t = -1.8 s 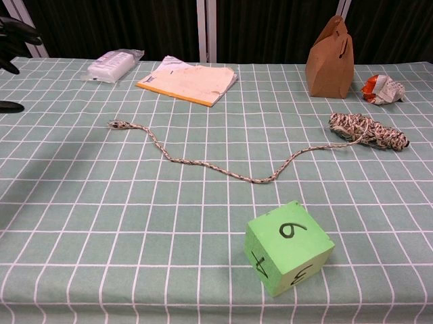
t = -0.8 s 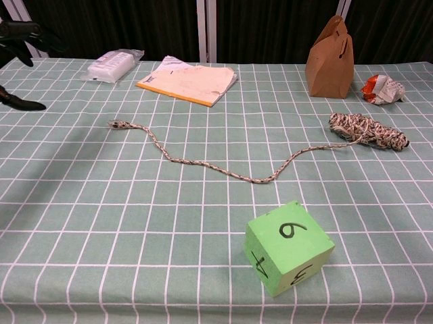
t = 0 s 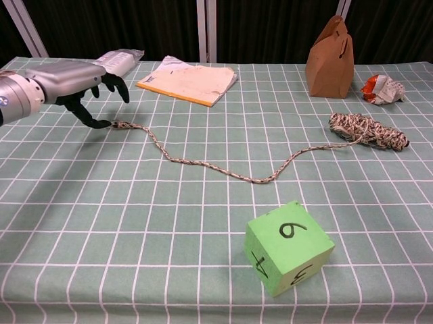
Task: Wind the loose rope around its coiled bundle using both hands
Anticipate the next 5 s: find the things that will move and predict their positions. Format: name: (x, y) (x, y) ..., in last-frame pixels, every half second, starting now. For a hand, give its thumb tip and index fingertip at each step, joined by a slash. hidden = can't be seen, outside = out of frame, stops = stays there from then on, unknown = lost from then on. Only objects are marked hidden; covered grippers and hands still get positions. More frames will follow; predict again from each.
speckled rope with coiled bundle: (336, 137) (336, 137) (336, 137) (336, 137) (336, 137) (334, 136) (332, 133) (330, 131) (329, 130) (326, 130) (322, 123)
left robot hand: (110, 124)/(127, 102) (125, 130)/(136, 114) (127, 126)/(132, 118) (127, 126)/(127, 121) (126, 126)/(122, 121) (107, 106)/(102, 101) (83, 87)/(76, 81) (60, 81)/(50, 75) (57, 81)/(48, 75) stops
right robot hand: outside outside outside outside outside outside outside (411, 137)/(396, 96) (390, 145)/(382, 121) (381, 144)/(378, 127) (376, 137)/(374, 121)

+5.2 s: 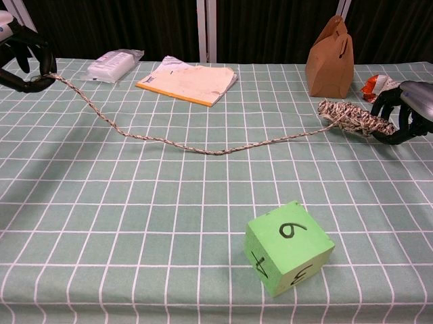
speckled rope with coiled bundle: (321, 119) (319, 76) (275, 32) (213, 31) (187, 44) (183, 45) (213, 24) (264, 5) (304, 3) (310, 2) (276, 2)
left robot hand: (54, 79)/(45, 74) (41, 46)/(31, 40) outside outside outside outside outside outside outside outside outside
right robot hand: (373, 133)/(373, 117) (367, 93)/(369, 75) (310, 46)/(314, 26) (248, 43)/(247, 23) (217, 62)/(215, 41) (205, 71)/(198, 46) (233, 56)/(228, 27) (273, 26)/(269, 3) (312, 5)/(306, 0) (324, 1)/(319, 0) (298, 1)/(293, 0)

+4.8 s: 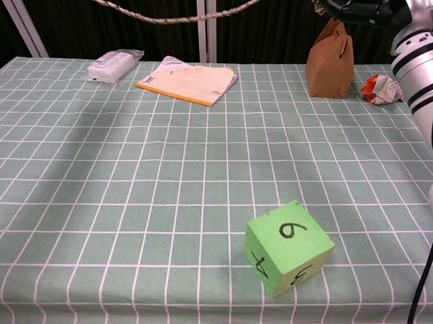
speckled rope with coiled bundle: (298, 1) (244, 4) (207, 4) (190, 5) (224, 5) hidden hidden (189, 6) (233, 2) (217, 3) (183, 6)
right robot hand: (322, 2)/(317, 0) (262, 1)/(257, 0) (219, 2)/(216, 0) (201, 7)/(197, 0) (232, 4)/(227, 0) outside outside (286, 0)/(280, 0) (253, 0)/(247, 0) (220, 6)/(216, 0) (196, 21)/(193, 2)

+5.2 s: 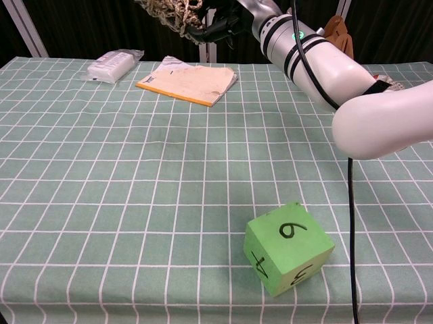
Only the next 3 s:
speckled rope with coiled bundle: (170, 8) (142, 15) (184, 9) hidden hidden (218, 27) (189, 15)
right robot hand: (187, 29)/(185, 3) (171, 45)/(168, 14) (198, 16)/(194, 4) (227, 2)/(223, 0) outside outside outside

